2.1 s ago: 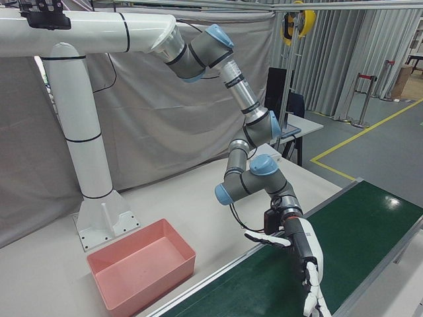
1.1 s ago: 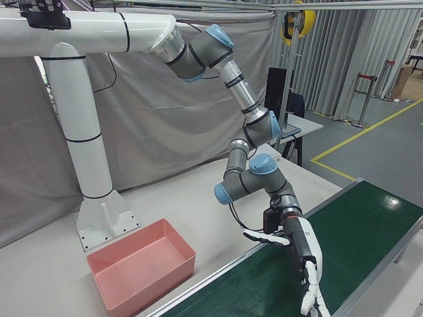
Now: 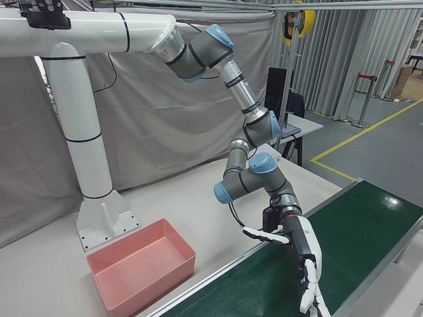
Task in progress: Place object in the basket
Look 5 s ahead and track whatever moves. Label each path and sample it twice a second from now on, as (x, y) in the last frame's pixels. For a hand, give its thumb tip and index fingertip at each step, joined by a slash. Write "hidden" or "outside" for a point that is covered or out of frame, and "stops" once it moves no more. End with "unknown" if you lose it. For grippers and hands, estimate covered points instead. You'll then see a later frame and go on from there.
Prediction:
five-fingered robot hand: (243, 230)/(303, 312) (242, 229)/(301, 310) (241, 228)/(300, 308) (240, 227)/(299, 307) (240, 227)/(298, 306) stops

